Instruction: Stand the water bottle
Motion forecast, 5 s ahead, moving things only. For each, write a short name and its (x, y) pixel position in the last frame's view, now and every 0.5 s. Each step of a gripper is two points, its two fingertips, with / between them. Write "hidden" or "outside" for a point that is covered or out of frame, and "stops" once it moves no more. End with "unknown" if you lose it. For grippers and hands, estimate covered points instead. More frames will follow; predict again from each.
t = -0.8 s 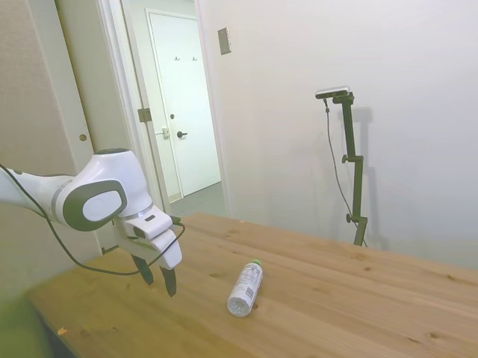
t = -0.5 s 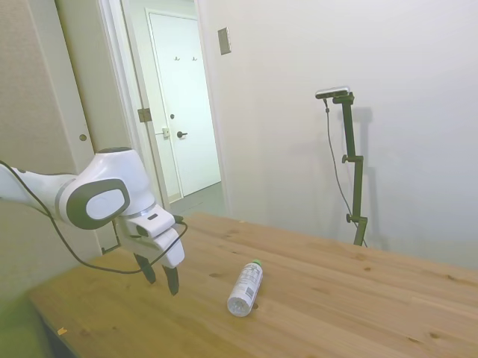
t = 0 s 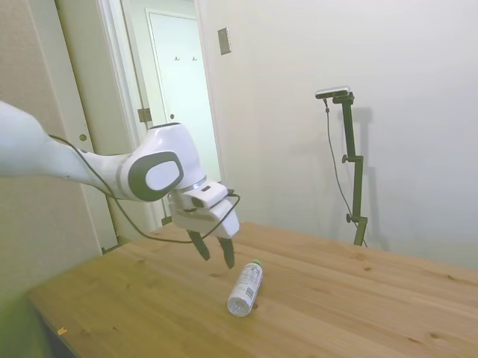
water bottle with green cap: (246, 289) (246, 289) (246, 289) (246, 289) (246, 289) (246, 289) (246, 289) (242, 287) (249, 268) (268, 248) (283, 241)
gripper: (231, 264)/(209, 257) (252, 247)/(230, 243) (257, 248)/(235, 247) (266, 261)/(244, 260) (271, 266)/(248, 265) (270, 269)/(247, 267) (267, 272)/(250, 271) (267, 272)/(257, 271) (268, 256)/(263, 255) (288, 220)/(284, 218) (293, 210)/(291, 208)

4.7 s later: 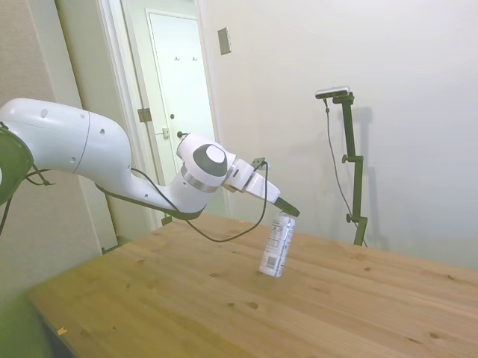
water bottle with green cap: (278, 243) (286, 240) (294, 236) (300, 234) (300, 238) (300, 243) stops
gripper: (296, 214)/(292, 212) (293, 215)/(292, 213) (301, 208)/(301, 206) (305, 206)/(305, 204) (305, 212)/(305, 209) (306, 213)/(305, 209) (304, 215)/(304, 207) (293, 212)/(291, 204) (272, 216)/(264, 210) (251, 229)/(237, 226) (229, 240)/(210, 235)

